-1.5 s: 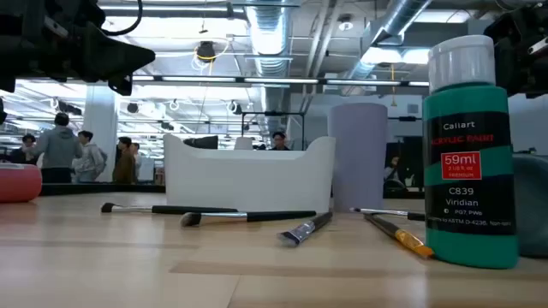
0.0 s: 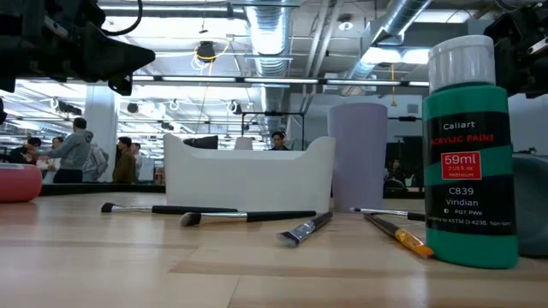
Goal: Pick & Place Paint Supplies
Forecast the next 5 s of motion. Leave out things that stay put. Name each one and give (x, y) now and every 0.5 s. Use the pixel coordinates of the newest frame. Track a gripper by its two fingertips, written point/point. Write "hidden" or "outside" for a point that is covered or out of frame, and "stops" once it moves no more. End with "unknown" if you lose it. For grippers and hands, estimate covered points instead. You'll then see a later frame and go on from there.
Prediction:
robot's left gripper: (154, 58)/(154, 57) (154, 58)/(154, 57) (154, 57)/(154, 57) (154, 57)/(154, 57) (154, 57)/(154, 57) (154, 58)/(154, 57) (152, 15)/(152, 15) outside outside outside outside

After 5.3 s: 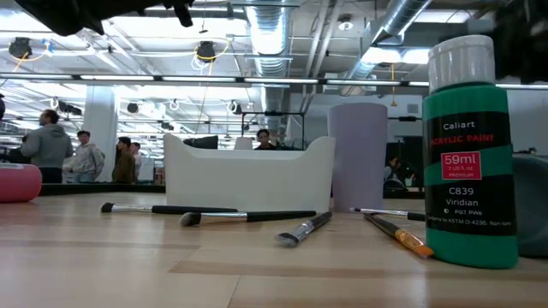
lavender plastic cup: (358, 157) (358, 157) (358, 157) (358, 157) (358, 157) (358, 157) (358, 157) (358, 157) (324, 154) (276, 147) (271, 145)
white plastic bin: (248, 176) (248, 176) (248, 176) (248, 176) (248, 176) (248, 176) (248, 176) (248, 176) (207, 176) (170, 174) (169, 174)
robot's right gripper: (436, 43)/(436, 43) outside outside outside outside (478, 101)/(483, 108) (507, 133)/(521, 136) (460, 146)/(471, 149) (359, 137)/(374, 151) (263, 115)/(277, 140) (289, 152)/(302, 166)

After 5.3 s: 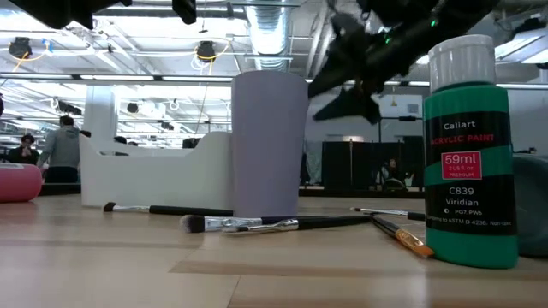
robot's left gripper: outside (198, 26)/(198, 26) (192, 93)/(192, 93) (185, 46)/(184, 46) (181, 44)/(181, 44) (181, 44)/(181, 44) (183, 41)/(183, 41) (185, 39)/(184, 39) stops
robot's right gripper: (303, 97)/(313, 117) (320, 35)/(325, 61) (337, 51)/(339, 79) (367, 43)/(348, 61) (330, 91)/(328, 109) (316, 85)/(322, 109) (307, 90)/(315, 117) (268, 107)/(284, 131) (261, 110)/(282, 131) (252, 97)/(275, 123) (253, 101)/(276, 125)

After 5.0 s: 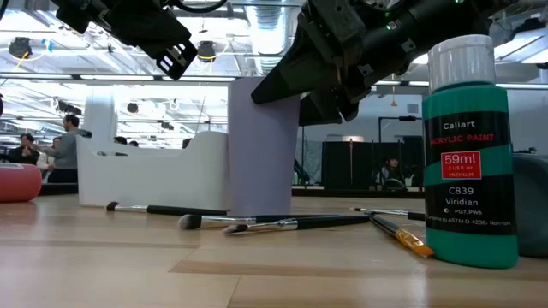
lavender plastic cup: (262, 146) (265, 148) (269, 149) (294, 151) (316, 153) (317, 153) stops
robot's right gripper: (253, 101)/(276, 125) (257, 107)/(278, 126) (263, 116)/(285, 132) (297, 115)/(315, 124) (308, 119)/(327, 127) (311, 121)/(329, 128) (312, 121)/(330, 128) (317, 125)/(332, 128) (327, 133)/(338, 132) (333, 133)/(342, 132) (342, 112)/(351, 117)

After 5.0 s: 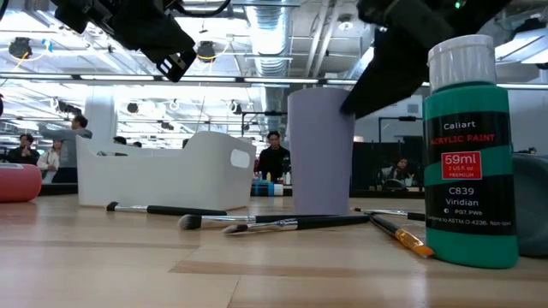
white plastic bin: (166, 174) (166, 174) (168, 174) (171, 174) (174, 174) (174, 174) (174, 174) (176, 173) (177, 173) (177, 173) (184, 173)
robot's left gripper: (191, 46)/(191, 46) (196, 141)/(196, 141) (195, 159)/(195, 159) (222, 150)/(222, 150) (236, 130)/(236, 130) (241, 124)/(241, 124) (220, 155)/(220, 155) (227, 134)/(226, 134) (234, 130)/(234, 130) (230, 134)/(230, 134) (255, 173)/(255, 173)
robot's right gripper: (342, 112)/(351, 117) (366, 73)/(378, 90) (386, 70)/(399, 93) (392, 73)/(404, 93) (397, 80)/(408, 97) (398, 82)/(409, 98) (401, 86)/(412, 100) (401, 87)/(412, 101) stops

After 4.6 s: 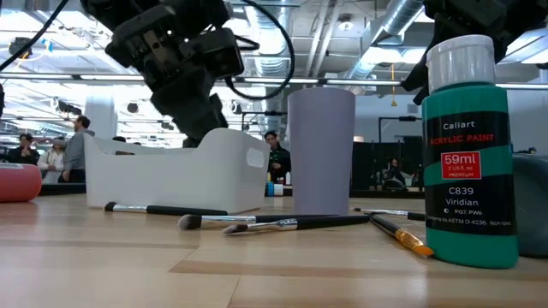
lavender plastic cup: (321, 151) (327, 151) (333, 150) stops
white plastic bin: (177, 173) (185, 174) (194, 174) (197, 175) stops
black brush with dark angled bristles: (166, 210) (160, 210) (154, 211) stops
robot's left gripper: (225, 146)/(224, 145) (259, 174)/(259, 174) (276, 136)/(276, 135) (279, 134)/(279, 134) (289, 133)/(289, 132) (273, 124)/(273, 124) (230, 81)/(230, 81) (215, 57)/(215, 57) (218, 53)/(218, 53) stops
robot's right gripper: (403, 89)/(413, 102) (404, 90)/(414, 102) (407, 91)/(416, 103) (407, 91)/(416, 103) (408, 91)/(417, 103) (409, 93)/(416, 103) (410, 70)/(411, 89) (452, 107)/(479, 105) (481, 137)/(502, 124) (494, 148)/(514, 133) (502, 155)/(520, 141)

